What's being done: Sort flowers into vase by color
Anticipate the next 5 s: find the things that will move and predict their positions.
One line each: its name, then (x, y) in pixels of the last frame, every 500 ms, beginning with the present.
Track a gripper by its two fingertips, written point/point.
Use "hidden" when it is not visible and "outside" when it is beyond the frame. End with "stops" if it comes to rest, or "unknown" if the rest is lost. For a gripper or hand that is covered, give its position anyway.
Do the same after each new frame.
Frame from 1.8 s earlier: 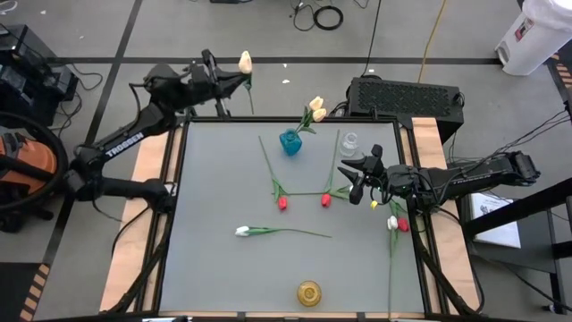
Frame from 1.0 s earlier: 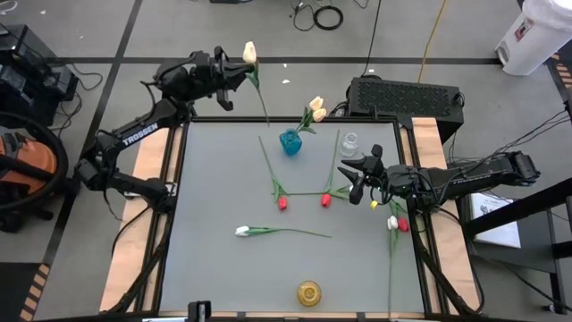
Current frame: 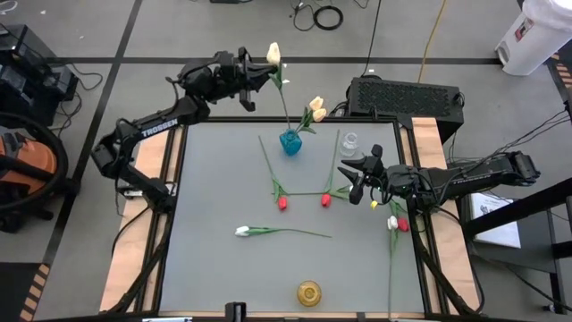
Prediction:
cream tulip: (280, 82) (284, 87) (287, 90) (289, 92) (290, 94) (291, 95) (294, 97) (296, 100) (296, 104) (296, 106) (294, 108)
robot's left gripper: (276, 69)/(277, 69) (286, 74)/(286, 74) (288, 78)/(288, 78) (290, 80)/(290, 80) (291, 80)/(291, 81) (293, 82)/(293, 83) (297, 87)/(297, 87) (298, 89)/(298, 90) (299, 94)/(299, 94) (298, 95)/(299, 97) (298, 101)/(298, 103)

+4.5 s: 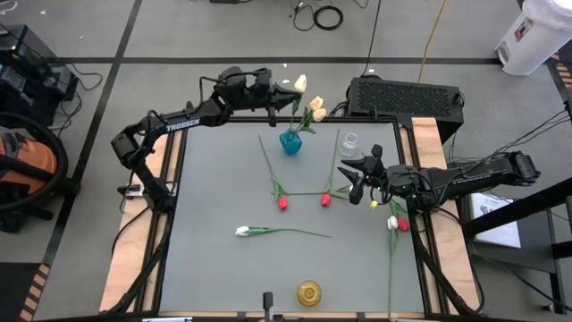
robot's left gripper: (298, 95)/(299, 97) (298, 101)/(298, 103) (296, 106)/(297, 111) (294, 115)/(295, 120) (292, 129)/(292, 135) (287, 166)/(286, 172) (276, 194)/(274, 201) (275, 206)/(273, 214) (246, 187)/(244, 196) (220, 180)/(218, 189) (230, 186)/(230, 194)

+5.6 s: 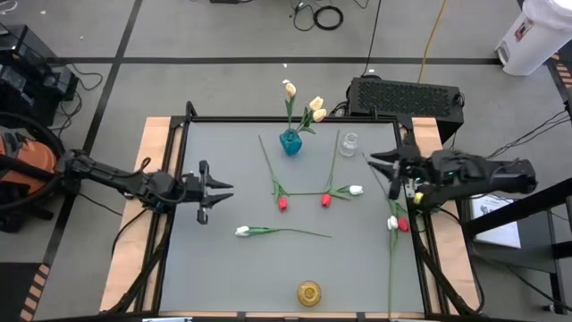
robot's right gripper: (369, 162)/(371, 156) (389, 171)/(391, 165) (395, 178)/(397, 175) (390, 185)/(394, 182) (392, 192)/(397, 188) (391, 194)/(398, 188) (383, 201)/(389, 196) (381, 197)/(386, 192) (383, 188)/(389, 183) (383, 190)/(389, 185) (384, 197)/(390, 192)

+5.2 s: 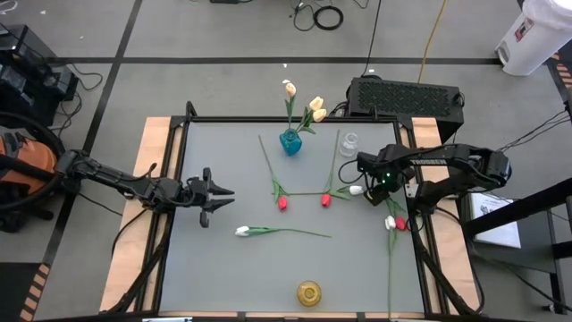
red tulip: (385, 197) (385, 197) (385, 197) (386, 196) (387, 193) (377, 195) (360, 197) (339, 204) (324, 205) (320, 198) (316, 194)
robot's left gripper: (234, 194)/(234, 201) (234, 194)/(234, 201) (234, 194)/(234, 201) (234, 194)/(234, 201) (234, 194)/(234, 201) (234, 194)/(234, 201) (234, 194)/(234, 201) (234, 193)/(234, 200) (231, 188)/(231, 195) (231, 186)/(230, 193) (258, 181)/(258, 189)
robot's right gripper: (386, 197)/(392, 193) (384, 203)/(390, 198) (385, 202)/(388, 199) (387, 201)/(387, 201) (389, 197)/(389, 197) (388, 197)/(388, 197) (366, 205)/(366, 205) (346, 218)/(346, 218) (324, 211)/(324, 211) (315, 201)/(315, 201) (313, 198)/(313, 198)

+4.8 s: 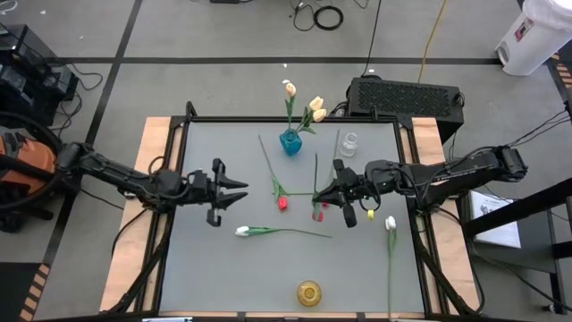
red tulip: (316, 193) (316, 196) (316, 196) (317, 197) (317, 198) (316, 199) (312, 198) (310, 197) (310, 198) (311, 199) (305, 199)
robot's left gripper: (248, 186)/(248, 194) (280, 181)/(280, 189) (302, 185)/(303, 193) (311, 189)/(311, 197) (312, 189)/(312, 197) (312, 189)/(312, 197) (312, 190)/(312, 198) (312, 192)/(312, 200) (312, 196)/(312, 197) (312, 198)/(312, 199) (306, 198)/(306, 198)
robot's right gripper: (313, 198)/(313, 198) (313, 198)/(313, 198) (313, 198)/(313, 198) (313, 201)/(313, 201) (313, 203)/(313, 203) (311, 201)/(311, 201) (306, 204)/(306, 204) (306, 204)/(306, 204) (306, 204)/(306, 203) (307, 208)/(306, 202) (322, 208)/(321, 199)

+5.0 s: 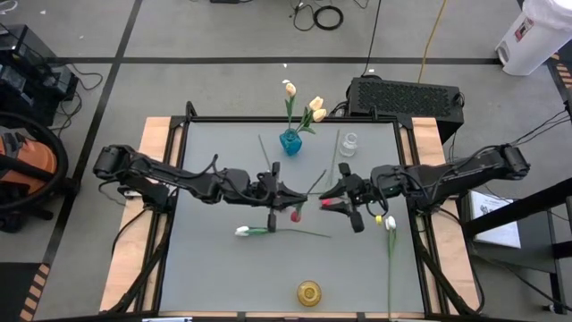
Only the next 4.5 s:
red tulip: (306, 199) (296, 199) (294, 193) (293, 191) (292, 195) (289, 201) (287, 205) (286, 207) (284, 214) (282, 221)
robot's left gripper: (306, 198)/(306, 198) (296, 200)/(296, 200) (295, 191)/(295, 191) (294, 193)/(294, 193) (293, 196)/(293, 196) (291, 201)/(291, 201) (289, 205)/(289, 205) (291, 204)/(291, 204) (289, 211)/(289, 211) (287, 219)/(287, 219)
robot's right gripper: (321, 208)/(319, 199) (334, 200)/(334, 192) (333, 201)/(334, 193) (329, 200)/(330, 193) (320, 198)/(320, 192) (323, 198)/(323, 193) (317, 198)/(316, 194) (315, 190)/(315, 186) (312, 183)/(311, 179) (310, 185)/(309, 181)

